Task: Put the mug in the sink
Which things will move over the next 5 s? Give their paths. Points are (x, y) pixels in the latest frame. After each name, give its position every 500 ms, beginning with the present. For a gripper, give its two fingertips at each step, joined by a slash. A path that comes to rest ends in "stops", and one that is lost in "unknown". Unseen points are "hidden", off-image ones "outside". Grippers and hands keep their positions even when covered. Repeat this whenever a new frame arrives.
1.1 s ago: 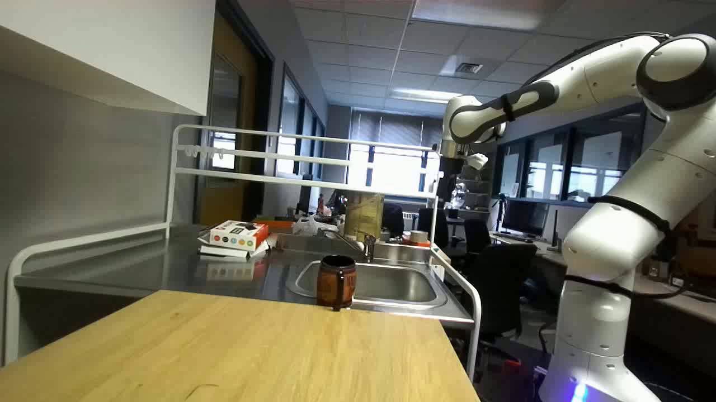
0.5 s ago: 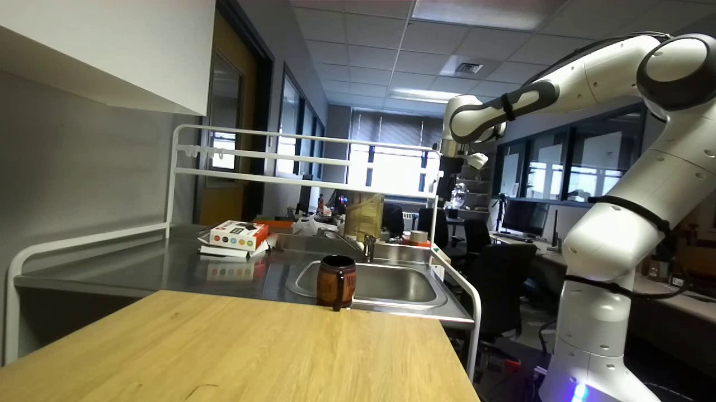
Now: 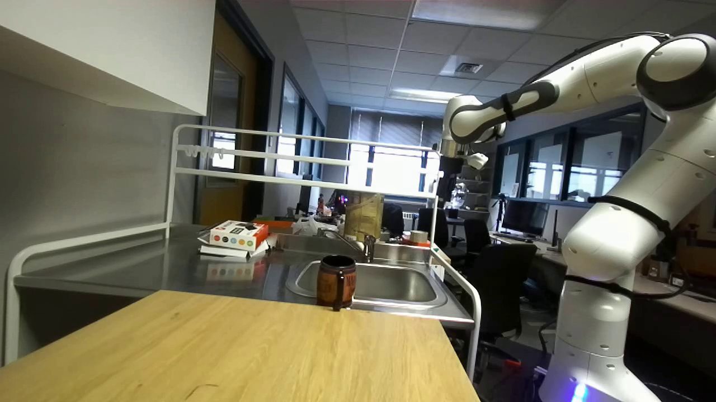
brown mug: (337, 283) (337, 283) (337, 283) (337, 283) (337, 283) (337, 283) (341, 281) (353, 276) (364, 276) (374, 277) (385, 278)
gripper: (447, 201)/(441, 207) (438, 208)/(431, 216) (408, 219)/(400, 229) (381, 225)/(369, 234) (355, 235)/(341, 246) (350, 254)/(338, 270) (352, 261)/(347, 270) (361, 257)/(360, 258) (374, 241)/(373, 242) (389, 242)/(388, 243) (396, 264)/(394, 265)

